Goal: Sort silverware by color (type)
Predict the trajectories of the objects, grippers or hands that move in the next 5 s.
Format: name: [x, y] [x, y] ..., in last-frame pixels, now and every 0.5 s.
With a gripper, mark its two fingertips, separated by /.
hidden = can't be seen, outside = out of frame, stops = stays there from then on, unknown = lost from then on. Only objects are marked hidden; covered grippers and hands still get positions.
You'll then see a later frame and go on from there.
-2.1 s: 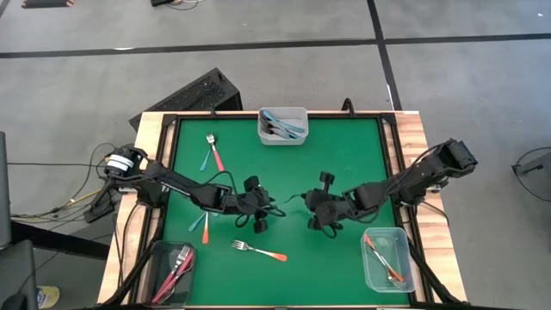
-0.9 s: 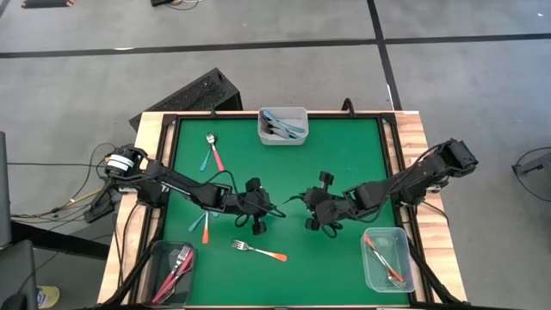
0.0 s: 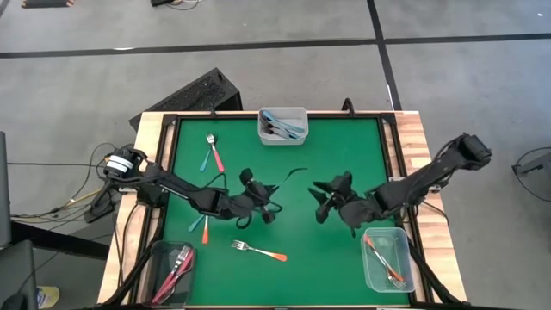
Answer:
blue-handled fork: [289, 176] [294, 189] [295, 192] [292, 183] [289, 133] [289, 124] [289, 128] stops
robot's left gripper: [278, 186]/[278, 186] [285, 196]/[285, 196] [288, 198]/[288, 198] [282, 196]/[283, 198] [267, 191]/[269, 196] [261, 189]/[263, 193] [257, 189]/[259, 193] [251, 234]/[250, 239] [253, 248]/[252, 253] [251, 248]/[250, 253] [256, 243]/[255, 244]
robot's right gripper: [309, 187]/[314, 181] [288, 194]/[292, 185] [287, 192]/[289, 189] [287, 184]/[287, 183] [290, 126]/[290, 125] [292, 120]/[293, 117] [290, 128]/[295, 119] [275, 167]/[277, 158] [281, 208]/[282, 199] [286, 215]/[288, 205] [281, 227]/[282, 218]

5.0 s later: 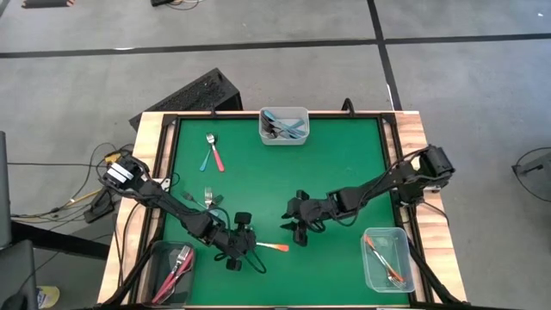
orange-handled fork: [261, 245] [260, 241] [256, 240] [261, 239] [270, 230] [279, 221] [288, 213] [320, 212] [356, 221] [375, 237] [377, 254]
robot's left gripper: [256, 243]/[255, 244] [254, 232]/[253, 240] [251, 236]/[250, 240] [255, 234]/[255, 234] [274, 220]/[274, 220] [274, 219]/[274, 219] [276, 215]/[276, 215] [274, 193]/[275, 200] [276, 184]/[278, 192] stops
robot's right gripper: [281, 227]/[282, 218] [278, 230]/[278, 221] [278, 230]/[278, 220] [277, 230]/[278, 220] [280, 228]/[281, 219] [280, 219]/[280, 215] [283, 212]/[283, 211] [314, 203]/[314, 203] [355, 229]/[355, 228] [381, 234]/[382, 234] [386, 249]/[387, 249]

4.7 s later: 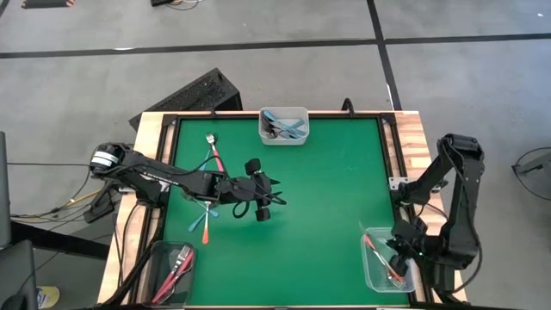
orange-handled fork: [377, 245] [376, 260] [375, 249] [375, 247] [375, 246] hidden hidden hidden [386, 254] stops
robot's left gripper: [280, 183]/[281, 191] [280, 183]/[282, 191] [280, 183]/[282, 191] [280, 183]/[282, 191] [280, 183]/[282, 191] [278, 183]/[280, 191] [278, 182]/[280, 190] [278, 182]/[280, 190] [278, 182]/[280, 190] [270, 187]/[272, 195] [267, 193]/[269, 200]
robot's right gripper: [386, 242]/[386, 241] [383, 259]/[386, 255] [376, 259]/[382, 252] [362, 252]/[365, 245] [355, 243]/[356, 235] [357, 244]/[359, 229] [358, 237]/[359, 234] [370, 233]/[370, 232] [376, 237]/[377, 234] [354, 217]/[358, 211] [324, 219]/[327, 213]

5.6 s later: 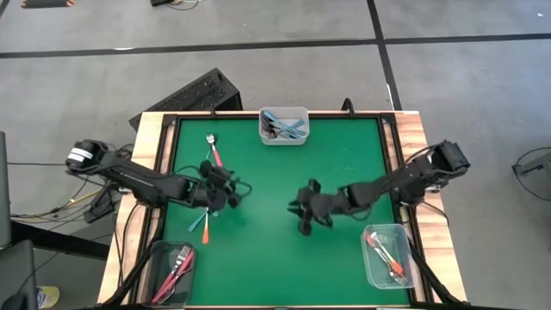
pink-handled fork: [215, 152] [215, 152] [215, 152] [218, 154] [219, 161] [221, 185] [230, 203] [236, 206] stops
robot's left gripper: [236, 173]/[241, 179] [216, 149]/[225, 151] [212, 153]/[222, 155] [217, 154]/[220, 155] [220, 157]/[222, 158] [219, 187]/[220, 188] [227, 206]/[228, 208] [235, 208]/[235, 211] stops
robot's right gripper: [288, 213]/[290, 207] [282, 184]/[286, 176] [276, 186]/[280, 179] [275, 187]/[279, 180] [275, 187]/[279, 180] [272, 182]/[275, 174] [259, 197]/[258, 188] [260, 206]/[259, 198] stops

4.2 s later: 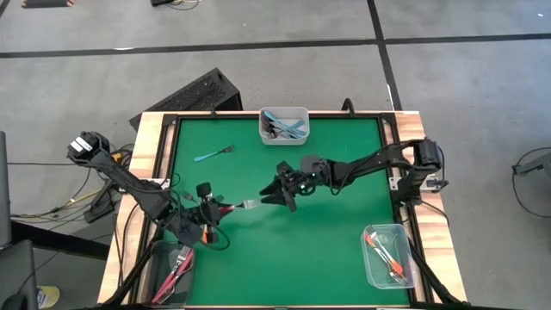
pink-handled fork: [235, 207] [236, 206] [238, 206] [242, 205] [246, 207] [246, 208] [228, 215] [202, 229] [188, 252] [177, 273] [177, 275]
robot's left gripper: [232, 207]/[232, 210] [232, 204]/[232, 207] [235, 205]/[235, 207] [236, 203]/[238, 210] [246, 206]/[246, 216] [254, 207]/[254, 216] [249, 203]/[249, 203] [212, 221]/[212, 221] [193, 242]/[193, 242] [189, 241]/[189, 241] [193, 247]/[193, 247]
robot's right gripper: [261, 200]/[260, 193] [263, 205]/[262, 198] [261, 203]/[260, 197] [261, 205]/[261, 204] [264, 209]/[263, 208] [263, 209]/[263, 209] [261, 202]/[261, 199] [261, 190]/[261, 184] stops

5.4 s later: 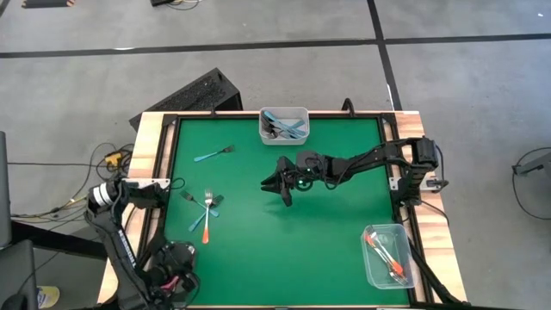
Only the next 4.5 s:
blue-handled fork: [214, 153] [214, 153] [214, 153] [214, 153] [214, 153] [214, 153] [220, 155] [237, 161] [254, 166] [262, 168]
robot's left gripper: [189, 247]/[194, 252] [205, 223]/[211, 229] [208, 189]/[213, 194] [213, 160]/[218, 165] [216, 152]/[220, 157] [213, 151]/[218, 156] [218, 154]/[218, 155] [240, 153]/[240, 153] [255, 165]/[255, 165] [262, 171]/[262, 171]
robot's right gripper: [261, 189]/[261, 184] [263, 187]/[263, 181] [269, 184]/[269, 178] [272, 187]/[272, 181] [272, 188]/[273, 182] [273, 189]/[273, 183] [272, 190]/[273, 184] [270, 167]/[274, 161] [265, 165]/[270, 156] [266, 166]/[269, 159]

